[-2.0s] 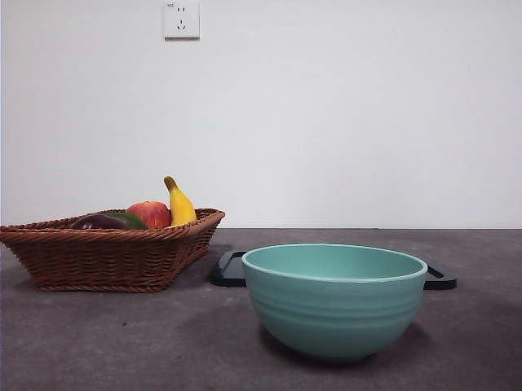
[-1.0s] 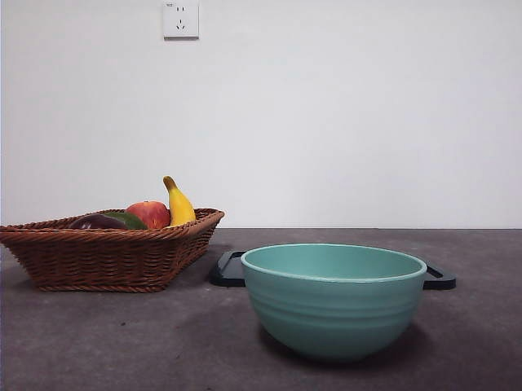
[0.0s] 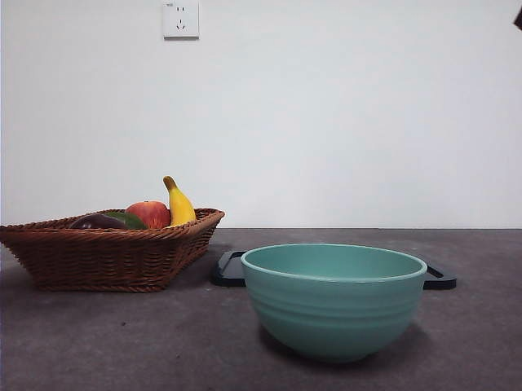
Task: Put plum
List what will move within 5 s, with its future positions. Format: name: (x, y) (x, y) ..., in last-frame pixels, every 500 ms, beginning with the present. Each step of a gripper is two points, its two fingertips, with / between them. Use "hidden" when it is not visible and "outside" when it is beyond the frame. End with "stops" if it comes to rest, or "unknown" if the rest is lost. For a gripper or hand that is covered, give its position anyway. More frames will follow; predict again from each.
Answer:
dark red plum: (98, 238) (98, 238) (98, 238) (98, 238) (98, 238) (98, 238) (98, 238) (97, 238) (124, 186) (217, 117) (312, 195)
left gripper: outside outside outside (0, 75)/(52, 46) (21, 103)/(78, 78) (59, 149)/(117, 135) (71, 202)/(129, 200) (68, 239)/(124, 240) (99, 193)/(152, 190) (195, 132)/(249, 107) (292, 207)/(352, 191)
right gripper: (515, 24)/(520, 69) (493, 18)/(501, 33) (504, 43)/(517, 86) (508, 51)/(520, 103) stops

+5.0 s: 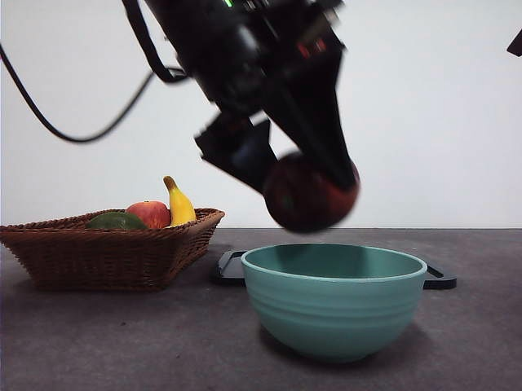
dark red plum: (312, 191) (325, 281) (343, 292) (343, 293) (343, 293) (343, 293) (343, 293) (343, 293) (343, 293) (341, 286) (329, 239)
teal bowl: (334, 300) (326, 297) (332, 300) (333, 301) (333, 301) (333, 301) (333, 301) (333, 301) (333, 301) (329, 294) (316, 246)
left gripper: (292, 204)/(352, 187) (304, 285)/(368, 287) (328, 260)/(403, 263) (282, 123)/(337, 93) (112, 17)/(155, 0) (56, 89)/(86, 2) (58, 87)/(85, 0) stops
right gripper: (508, 51)/(520, 103) (508, 51)/(520, 103) (508, 51)/(520, 103) (510, 52)/(520, 104) (511, 54)/(520, 106) (507, 52)/(520, 104) (486, 70)/(508, 118) (394, 160)/(443, 189) (357, 254)/(397, 258) (365, 262)/(379, 259) (360, 220)/(371, 218)

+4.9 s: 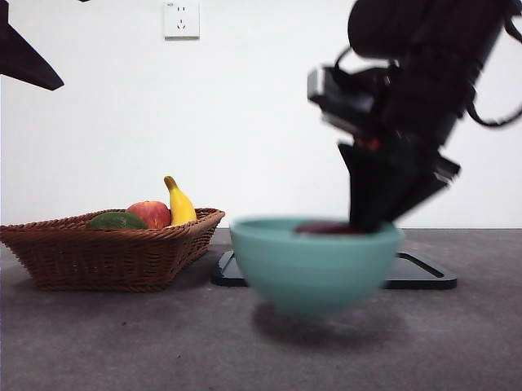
dark red plum: (329, 257) (328, 173) (319, 235) (318, 240) stops
teal bowl: (315, 264) (320, 179) (316, 239) (315, 244) stops
left gripper: (60, 86)/(86, 0) (60, 86)/(86, 0) (60, 86)/(86, 0) (60, 86)/(86, 0) (60, 86)/(86, 0) (61, 86)/(87, 0) (62, 86)/(87, 0) (74, 79)/(99, 0) (179, 36)/(210, 0) (272, 118)/(311, 97) (300, 195)/(337, 187)
right gripper: (360, 235)/(372, 232) (358, 168)/(365, 167) (349, 228)/(356, 226) (343, 231)/(360, 235) (383, 84)/(402, 92) (444, 26)/(465, 45) (485, 46)/(503, 71) (492, 56)/(509, 81) (492, 56)/(508, 81) (488, 47)/(504, 75) (503, 54)/(518, 82)

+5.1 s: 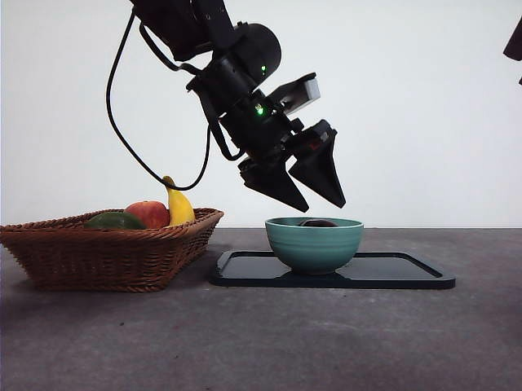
dark red plum: (318, 240) (318, 240) (318, 240) (316, 240) (313, 241) hidden hidden (188, 89) (113, 127) (108, 208) (104, 239)
left gripper: (306, 210)/(343, 205) (310, 233)/(343, 231) (316, 237)/(338, 235) (314, 230)/(336, 227) (306, 239)/(337, 238) (312, 245)/(340, 244) (268, 184)/(298, 181) (173, 86)/(212, 82) (96, 120)/(142, 120) (94, 199)/(138, 199) (94, 228)/(141, 224)
right gripper: (506, 55)/(520, 83) (507, 56)/(520, 84) (507, 56)/(520, 84) (507, 56)/(520, 84) (504, 55)/(519, 83) (499, 52)/(515, 80) (493, 49)/(509, 77) (490, 48)/(505, 76) (488, 47)/(503, 75) stops

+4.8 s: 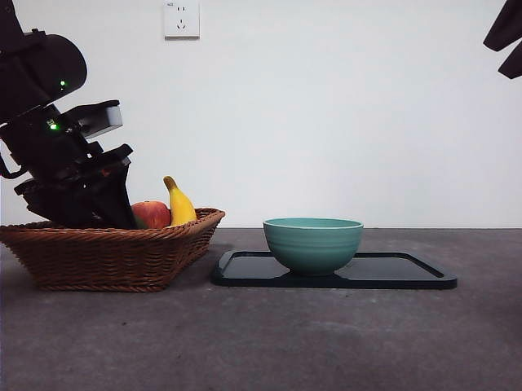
teal bowl: (314, 245) (314, 245) (314, 245) (314, 245) (314, 245) (314, 245) (314, 245) (314, 245) (329, 191) (343, 166) (341, 239)
left gripper: (92, 236)/(138, 237) (97, 218)/(145, 209) (94, 128)/(142, 98) (74, 51)/(112, 13) (70, 38)/(107, 0) stops
right gripper: (486, 46)/(502, 73) (486, 46)/(502, 73) (471, 36)/(486, 62) (468, 36)/(484, 62) (429, 42)/(459, 67) (382, 73)/(425, 95) (345, 200)/(384, 212) (347, 236)/(366, 242) (370, 186)/(378, 184) (389, 156)/(399, 154) (385, 220)/(398, 217)

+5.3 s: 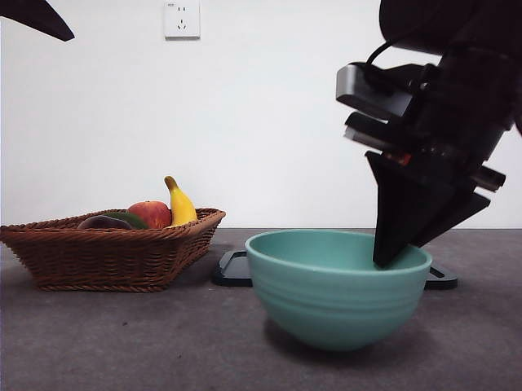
teal bowl: (338, 288) (334, 299) stops
left gripper: (72, 38)/(108, 0) (72, 38)/(108, 0) (72, 38)/(108, 0) (72, 38)/(108, 0) (73, 33)/(109, 0) (81, 15)/(117, 0) (86, 5)/(121, 0) (86, 5)/(121, 0) outside outside outside
right gripper: (379, 265)/(391, 262) (377, 269)/(391, 267) (373, 94)/(400, 107) (435, 15)/(451, 28) (445, 0)/(458, 12) (446, 0)/(459, 5) stops

